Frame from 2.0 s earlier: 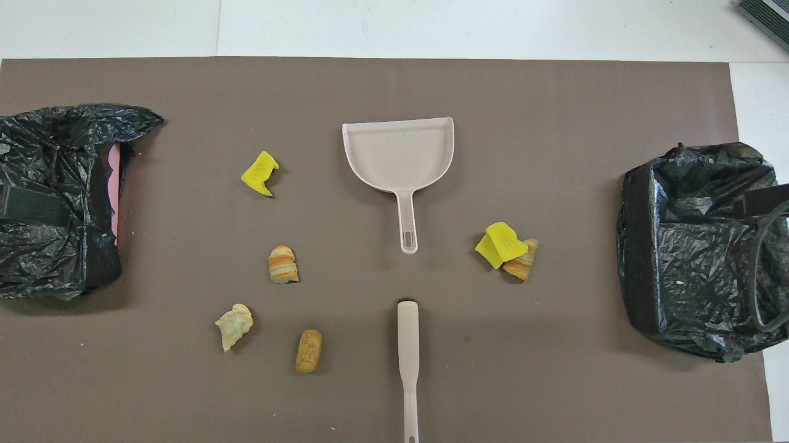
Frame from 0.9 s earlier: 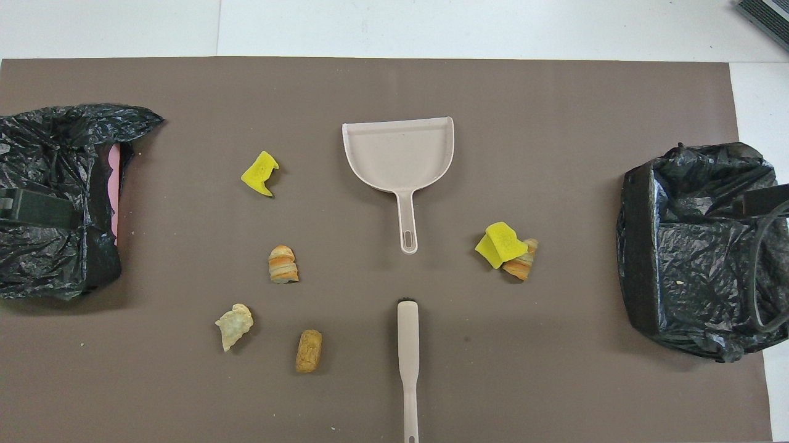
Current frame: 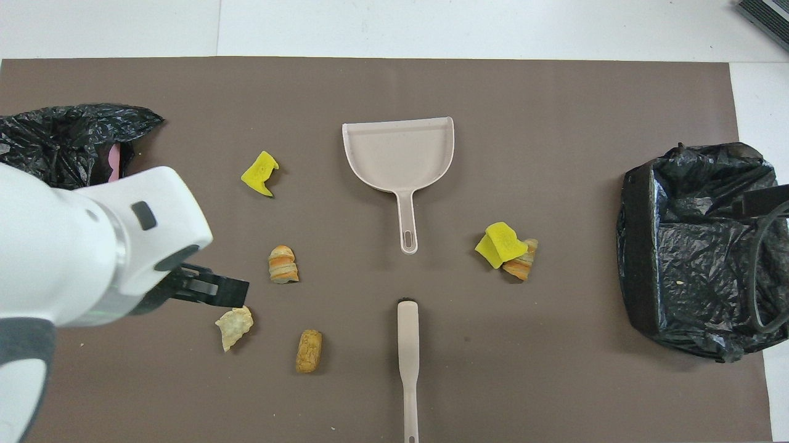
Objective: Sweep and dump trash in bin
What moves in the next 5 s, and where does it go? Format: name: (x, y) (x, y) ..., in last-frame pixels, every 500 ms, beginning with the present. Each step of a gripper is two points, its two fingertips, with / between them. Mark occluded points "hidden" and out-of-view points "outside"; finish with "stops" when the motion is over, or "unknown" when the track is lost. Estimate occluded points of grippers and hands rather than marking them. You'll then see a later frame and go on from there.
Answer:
beige hand brush: (408, 369) (408, 369) (408, 369) (408, 369) (408, 369) (410, 369) (415, 370) (385, 369) (345, 370) (320, 378) (305, 398)
robot's left gripper: (226, 287)/(153, 270) (365, 343)/(299, 333) (426, 389)/(370, 379) (436, 414)/(388, 404) (431, 424)/(385, 413) (432, 427)/(391, 419) (416, 419)/(402, 417) (383, 426)/(369, 425) (352, 420)/(337, 420) (341, 426)/(326, 432) (345, 434)/outside
robot's right gripper: outside/(740, 209) outside/(740, 209) outside/(740, 209) outside/(740, 209) outside/(740, 210) outside/(741, 210) outside/(739, 212) (759, 215)/(687, 218) (621, 194)/(559, 195) (512, 182)/(460, 182) (457, 200)/(409, 200)

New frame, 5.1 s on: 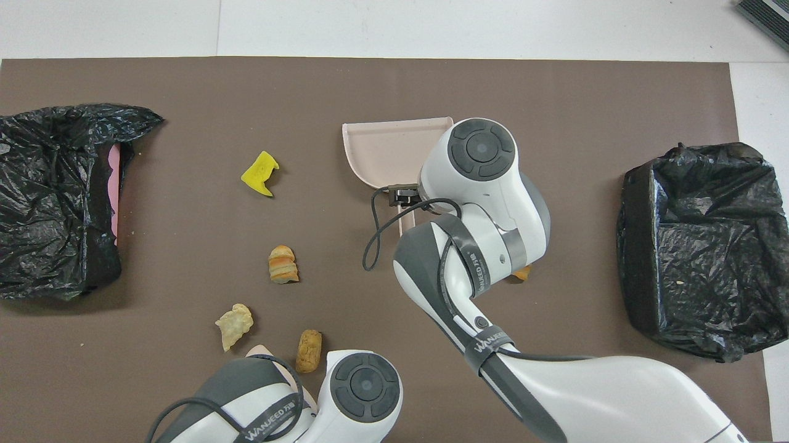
beige dustpan: (399, 166) (399, 166) (399, 166) (399, 166) (404, 163) (416, 160) (441, 165) (445, 198) (420, 238) (401, 269) (390, 272)
beige hand brush: (302, 401) (327, 409) (344, 410) (349, 397) (330, 353) (314, 310) (310, 301) (264, 317) (229, 332) (228, 346) (245, 323)
pale pastry piece: (234, 326) (234, 326) (234, 326) (234, 326) hidden hidden hidden hidden hidden hidden (255, 316)
brown oblong nugget: (308, 351) (308, 351) (308, 351) (308, 351) hidden hidden hidden hidden (301, 290) stops
robot's left gripper: (345, 435)/outside (365, 425)/(358, 440) (386, 408)/(383, 424) (393, 385)/(393, 401) (372, 334)/(375, 347) (354, 280)/(357, 293) (358, 289)/(359, 303) (310, 321)/(304, 335) (263, 356)/(252, 369) (254, 383)/(241, 392) (269, 349)/(256, 357)
robot's right gripper: (452, 203)/(405, 203) (444, 211)/(399, 212) (445, 213)/(400, 214) (436, 220)/(391, 222) (428, 221)/(402, 221) (436, 212)/(421, 214) (507, 205)/(496, 216) (526, 203)/(523, 219) (488, 234)/(487, 250) (471, 266)/(470, 282) (462, 274)/(460, 290)

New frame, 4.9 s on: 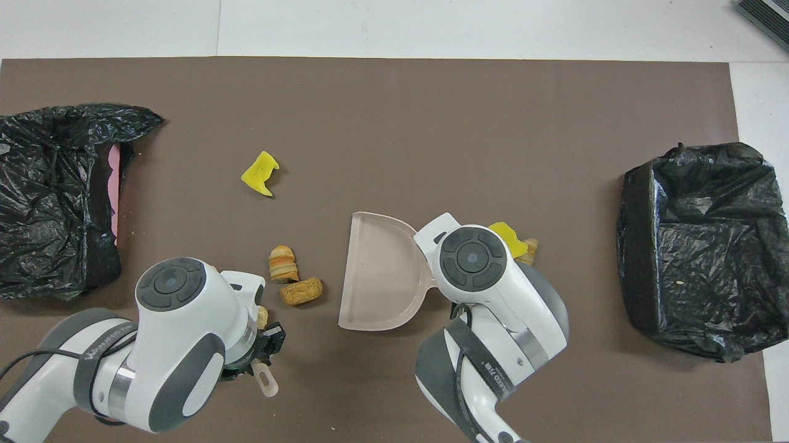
beige hand brush: (239, 330) (264, 309) (326, 315) (361, 303) (306, 261) (245, 206) (210, 173) (204, 171) (226, 205) (301, 255) (343, 286)
yellow scrap: (260, 174) (260, 174) (260, 174) (260, 174) (260, 174) (260, 174) (260, 174) (260, 174) (275, 183) (340, 232) (386, 255)
striped croissant piece: (284, 265) (287, 264) (333, 258) (351, 261) (353, 261) (353, 261) (353, 262) (353, 262) (353, 262) (356, 266) (381, 287)
pale pastry piece: (250, 320) (271, 308) (339, 302) hidden (362, 300) (362, 300) (362, 304) (362, 304) (362, 304) (363, 305) (364, 314)
brown oblong nugget: (301, 290) (305, 289) (360, 267) (385, 268) (385, 268) (385, 269) (387, 274) (387, 274) (387, 274) (389, 275) (410, 289)
robot's left gripper: (264, 360)/(251, 369) (284, 339)/(271, 346) (348, 348)/(334, 353) (383, 341)/(368, 345) (325, 298)/(311, 302) (252, 245)/(237, 246) (203, 212)/(188, 209) (191, 206)/(177, 202) (215, 240)/(203, 234) (280, 296)/(268, 289) (334, 337)/(321, 331)
robot's right gripper: (463, 273)/(461, 289) (462, 274)/(460, 290) (464, 278)/(460, 294) (464, 279)/(461, 295) (464, 279)/(461, 295) (465, 280)/(461, 296) (466, 288)/(462, 303) stops

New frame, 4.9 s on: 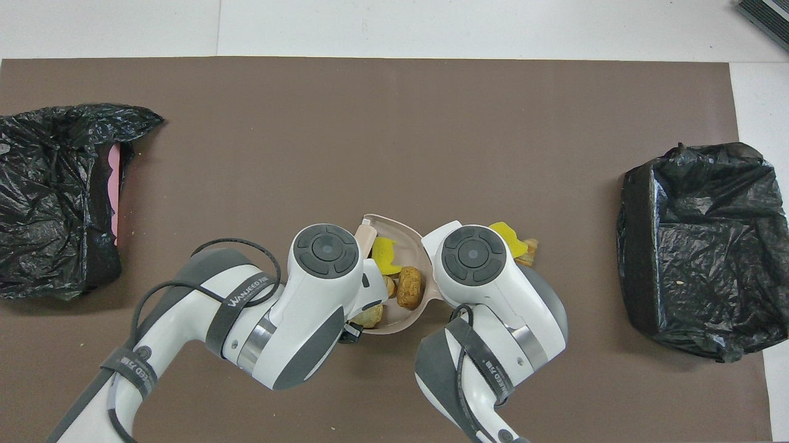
beige dustpan: (393, 274) (393, 274) (393, 274) (400, 276) (433, 265) (519, 235) (635, 214) (749, 228) (777, 239) (776, 244) (766, 247)
beige hand brush: (346, 288) (335, 282) (323, 282) (314, 285) (320, 293) (348, 329) (376, 374) (378, 387) stops
yellow scrap: (385, 256) (388, 253) (388, 252) (394, 253) (426, 241) (509, 208) (621, 185) (741, 200) (774, 211) (762, 218) (738, 223)
striped croissant piece: (381, 287) (380, 289) (379, 289) (383, 289) (415, 278) (495, 250) (602, 231) (719, 245) (758, 254) (749, 261) (719, 265)
pale pastry piece: (364, 314) (364, 314) (364, 314) (369, 314) (400, 303) (478, 278) (584, 261) (700, 275) (741, 285) (744, 290) (708, 294)
brown oblong nugget: (409, 288) (410, 290) (411, 290) (415, 292) (449, 282) (535, 255) (647, 237) (763, 253) hidden hidden (758, 265)
robot's left gripper: (325, 332)/(312, 326) (329, 327)/(314, 323) (326, 325)/(311, 325) (328, 325)/(313, 327) (328, 327)/(313, 329) (364, 370)/(350, 373) (392, 431)/(377, 433) (390, 437)/(376, 439) (403, 431)/(369, 435) (401, 360)/(349, 364) (332, 281)/(276, 279)
robot's right gripper: (466, 290)/(462, 305) (466, 290)/(462, 305) (466, 290)/(462, 305) (467, 290)/(463, 305) (507, 282)/(503, 297) (589, 251)/(585, 268) (739, 237)/(734, 256) outside outside outside outside

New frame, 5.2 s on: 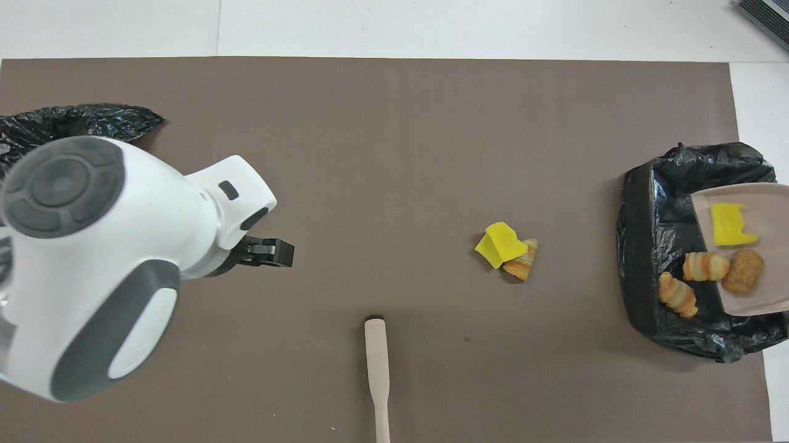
beige dustpan: (762, 249) (763, 250) (764, 252) (775, 261) (783, 255) (783, 258) (748, 254) (627, 195) (541, 164) (452, 153) (393, 153)
yellow scrap: (731, 225) (735, 226) (741, 228) (763, 238) (755, 257) (749, 262) hidden hidden hidden (751, 247) (751, 247)
striped croissant piece: (705, 266) (694, 262) (674, 256) (675, 258) (676, 258) (676, 258) (676, 258) (676, 258) hidden hidden (676, 258)
brown oblong nugget: (742, 271) (731, 273) (711, 278) (715, 282) (714, 279) (714, 279) hidden (714, 279) hidden (714, 279) (714, 279)
robot's left gripper: (278, 258)/(216, 253) (145, 248)/(70, 236) (69, 229)/outside (61, 234)/outside (58, 244)/outside (47, 243)/outside stops
robot's right gripper: outside outside outside outside outside outside outside (738, 223)/(728, 244) (601, 238)/(582, 248) (463, 220)/(444, 221) (382, 219)/(366, 218)

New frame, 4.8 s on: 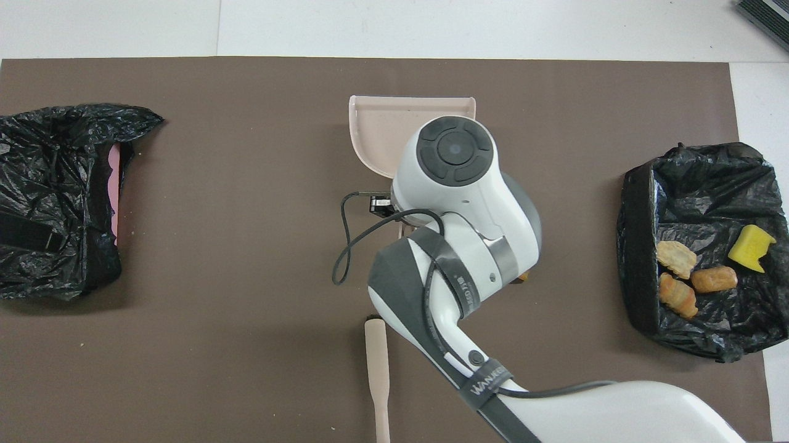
beige dustpan: (412, 149) (372, 158) (366, 165) stops
beige hand brush: (378, 388) (378, 388) (378, 388) (378, 388) (378, 388) (378, 388) (378, 388) (378, 388) (378, 383) (392, 365) (429, 336)
robot's left gripper: (49, 243)/outside (51, 243)/outside (58, 243)/outside (76, 214)/outside (204, 168)/(138, 159) (329, 168)/(277, 162) (376, 194)/(330, 191) (381, 211)/(336, 208) (379, 214)/(336, 210) (366, 215)/(349, 214) (352, 220)/(337, 216)
robot's right gripper: (415, 217)/(397, 216) (374, 221)/(358, 220) (370, 225)/(349, 224) (392, 223)/(341, 220) (414, 311)/(360, 312) (424, 382)/(374, 387) (410, 418)/(362, 424) (412, 433)/(365, 441) (395, 436)/(381, 439) (399, 419)/(385, 420) (451, 382)/(436, 383)

